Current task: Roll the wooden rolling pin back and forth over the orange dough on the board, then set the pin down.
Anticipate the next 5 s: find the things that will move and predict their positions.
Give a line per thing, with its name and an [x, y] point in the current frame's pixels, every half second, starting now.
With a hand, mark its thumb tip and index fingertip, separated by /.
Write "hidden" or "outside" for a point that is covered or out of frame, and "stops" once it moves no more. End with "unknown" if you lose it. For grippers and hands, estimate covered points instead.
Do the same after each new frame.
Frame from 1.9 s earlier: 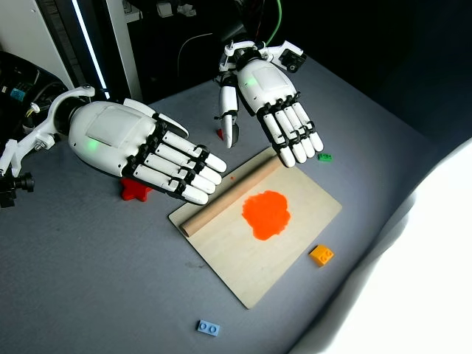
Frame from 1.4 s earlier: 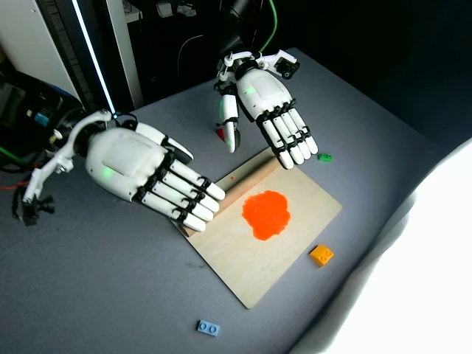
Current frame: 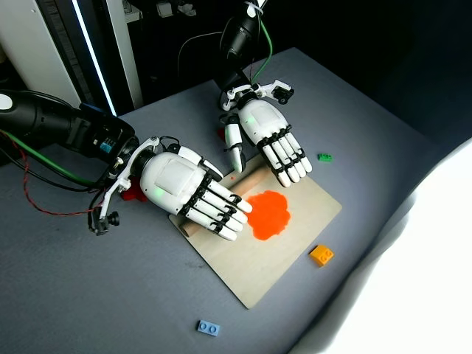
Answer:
wooden rolling pin: [234, 194] [234, 194] [236, 196] [238, 198] [240, 200] [242, 202] [244, 204] [245, 206] [247, 208] [249, 211] [251, 213]
left robot hand: [223, 178]/[251, 209] [224, 182]/[252, 214] [227, 187]/[254, 220] [229, 190]/[256, 223] [230, 193]/[256, 227] [232, 196]/[258, 230] [235, 198]/[261, 233] [235, 204]/[261, 240] [236, 207]/[262, 244] [238, 208]/[264, 245] [240, 210]/[266, 248]
right robot hand: [240, 173]/[287, 187] [240, 177]/[287, 191] [241, 180]/[287, 194] [242, 183]/[289, 197] [244, 186]/[291, 200] [246, 188]/[292, 203] [248, 190]/[293, 205] [249, 192]/[295, 207] [251, 195]/[298, 210] [255, 198]/[302, 214] [258, 200]/[306, 217]

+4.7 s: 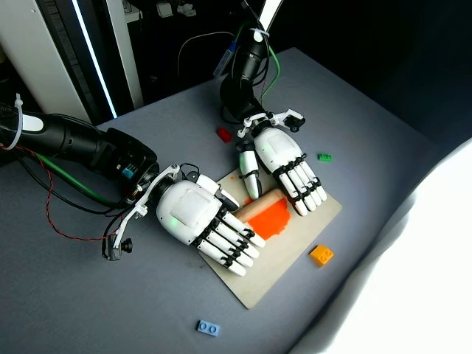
wooden rolling pin: [250, 212] [252, 215] [255, 218] [257, 220] [260, 223] [263, 226] [264, 229] [267, 231] [269, 234] [272, 237] [274, 240]
left robot hand: [239, 208]/[265, 246] [241, 211]/[266, 249] [245, 213]/[270, 253] [249, 219]/[274, 260] [251, 222]/[275, 264] [253, 226]/[277, 268] [255, 227]/[279, 271] [256, 230]/[281, 274] [258, 233]/[283, 277] [261, 236]/[285, 281] [262, 239]/[286, 285]
right robot hand: [256, 199]/[304, 215] [259, 201]/[308, 218] [260, 205]/[309, 222] [262, 207]/[311, 224] [264, 212]/[315, 228] [268, 215]/[319, 232] [269, 216]/[320, 234] [271, 217]/[321, 236] [274, 220]/[324, 239] [278, 223]/[328, 242] [280, 226]/[330, 246]

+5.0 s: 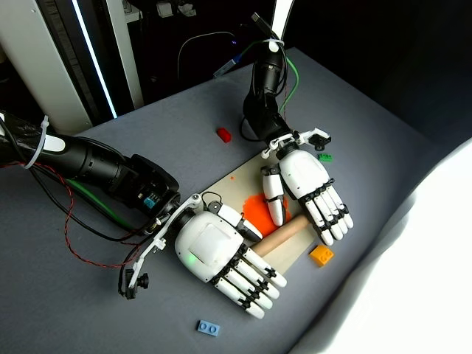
wooden rolling pin: [274, 240] [274, 240] [274, 240] [274, 240] [274, 240] [272, 241] [270, 241] [268, 240] [265, 238] [264, 237] [262, 235]
left robot hand: [262, 239]/[286, 285] [262, 239]/[286, 285] [262, 239]/[286, 285] [262, 239]/[286, 284] [262, 238]/[285, 283] [262, 234]/[285, 277] [263, 231]/[285, 273] [260, 227]/[283, 269] [257, 223]/[280, 263] [257, 221]/[279, 262] [254, 216]/[276, 257]
right robot hand: [280, 226]/[330, 246] [281, 227]/[330, 247] [281, 227]/[330, 247] [281, 227]/[329, 248] [281, 227]/[328, 248] [280, 226]/[326, 247] [279, 224]/[323, 246] [277, 222]/[322, 244] [276, 219]/[320, 242] [274, 215]/[318, 237] [272, 211]/[316, 232]

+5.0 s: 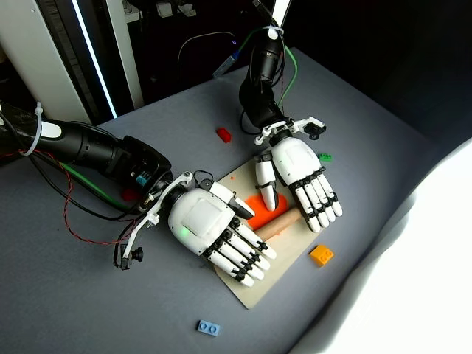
wooden rolling pin: [262, 235] [260, 232] [259, 230] [258, 226] [256, 223] [255, 221] [252, 217] [249, 213] [243, 207] [241, 204] [239, 203]
left robot hand: [254, 216]/[276, 257] [251, 211]/[273, 252] [250, 208]/[271, 249] [247, 206]/[268, 246] [245, 203]/[266, 241] [242, 200]/[264, 238] [240, 195]/[261, 233] [237, 191]/[258, 228] [236, 189]/[256, 226] [234, 187]/[253, 224] [233, 186]/[252, 222]
right robot hand: [272, 211]/[316, 232] [270, 207]/[314, 228] [269, 203]/[313, 225] [267, 200]/[310, 221] [264, 196]/[307, 218] [262, 192]/[304, 214] [259, 189]/[299, 212] [256, 185]/[295, 208] [251, 181]/[288, 205] [247, 178]/[283, 203] [244, 176]/[280, 201]

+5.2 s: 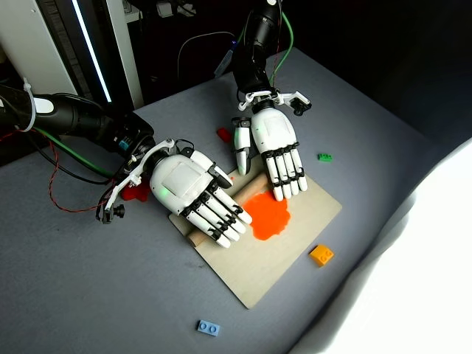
left robot hand: [232, 185]/[251, 222] [232, 184]/[251, 221] [232, 184]/[250, 220] [233, 183]/[252, 219] [235, 183]/[254, 219] [237, 182]/[257, 219] [241, 181]/[261, 218] [249, 179]/[270, 217] [253, 182]/[274, 223] [260, 193]/[285, 240] [260, 189]/[281, 240]
right robot hand: [243, 176]/[280, 201] [242, 176]/[278, 201] [244, 175]/[279, 200] [247, 174]/[283, 199] [250, 172]/[288, 198] [250, 170]/[290, 200] [252, 167]/[293, 200] [252, 166]/[295, 201] [262, 158]/[307, 194] [268, 150]/[316, 184] [258, 143]/[304, 179]

